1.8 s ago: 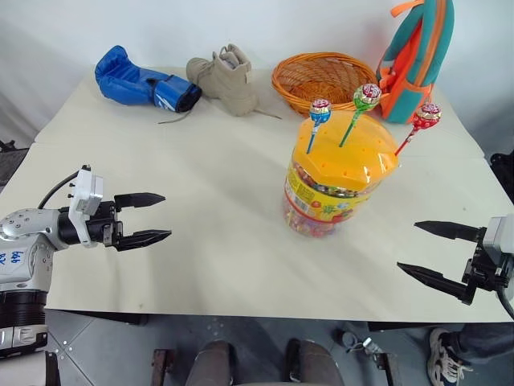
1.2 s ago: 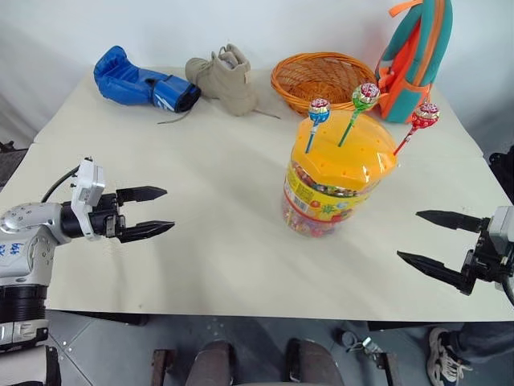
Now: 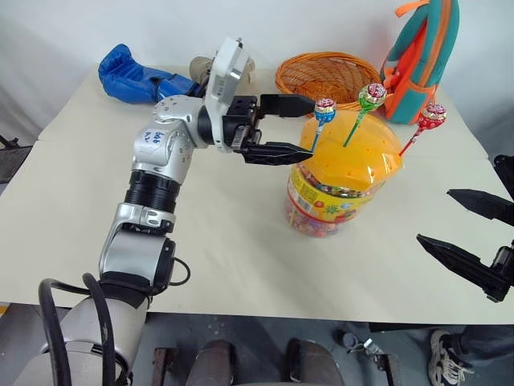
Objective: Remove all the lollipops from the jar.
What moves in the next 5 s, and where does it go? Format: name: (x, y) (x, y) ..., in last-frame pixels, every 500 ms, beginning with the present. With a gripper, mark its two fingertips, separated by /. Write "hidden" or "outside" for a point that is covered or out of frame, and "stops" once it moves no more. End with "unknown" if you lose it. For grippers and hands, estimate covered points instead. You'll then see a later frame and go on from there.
blue lollipop: (324, 121) (325, 121) (332, 63) (234, 126) (208, 173) (210, 196) (210, 196) (210, 196) hidden hidden (208, 198)
green lollipop: (367, 109) (367, 109) (366, 109) (359, 107) (357, 106) (361, 105) (364, 106) (366, 106) (369, 97) (342, 83) (265, 70)
red lollipop: (426, 127) (426, 127) (426, 127) (418, 125) (416, 125) (420, 125) (423, 126) (425, 126) (427, 122) (420, 118) (404, 121)
candy jar with yellow lid: (341, 173) (341, 173) (341, 172) (336, 170) (334, 170) (337, 170) (338, 170) (340, 170) (342, 167) (338, 162) (331, 162)
left gripper: (318, 105)/(313, 154) (329, 125)/(328, 142) (340, 74)/(341, 81) (239, 135)/(240, 138) (208, 176)/(210, 179) (201, 183)/(207, 188) (273, 144)/(277, 168) (345, 106)/(347, 147) (375, 105)/(377, 129) (352, 100)/(353, 106) (276, 85)/(279, 91)
right gripper: (447, 192)/(417, 236) (451, 189)/(417, 232) (453, 183)/(420, 230) (422, 200)/(406, 254) (401, 204)/(391, 258) (394, 199)/(385, 249) (428, 189)/(409, 239) (462, 179)/(432, 229) (467, 179)/(432, 223) (459, 179)/(419, 215) (439, 179)/(398, 213)

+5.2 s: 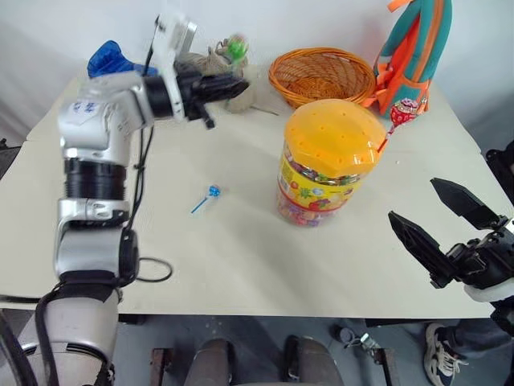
green lollipop: (234, 64) (214, 130) (194, 195) stops
red lollipop: (398, 122) (398, 122) (398, 122) (398, 122) (398, 122) (398, 121) (410, 110) (467, 94) (452, 208) (434, 210) (415, 211)
left gripper: (246, 80)/(249, 84) (221, 142)/(224, 146) (197, 204)/(199, 207) (188, 136)/(207, 159) (239, 94)/(232, 138) (214, 118)/(211, 154) (202, 130)/(200, 165) (210, 129)/(207, 166) (240, 144)/(230, 189) (248, 155)/(234, 201) (255, 165)/(238, 212)
right gripper: (430, 179)/(390, 211) (426, 183)/(388, 216) (422, 186)/(386, 221) (438, 182)/(400, 218) (441, 133)/(395, 163) (415, 121)/(376, 148) (397, 108)/(390, 114) (451, 91)/(446, 96) (442, 203)/(438, 207) (431, 199)/(416, 212) (420, 194)/(395, 217)

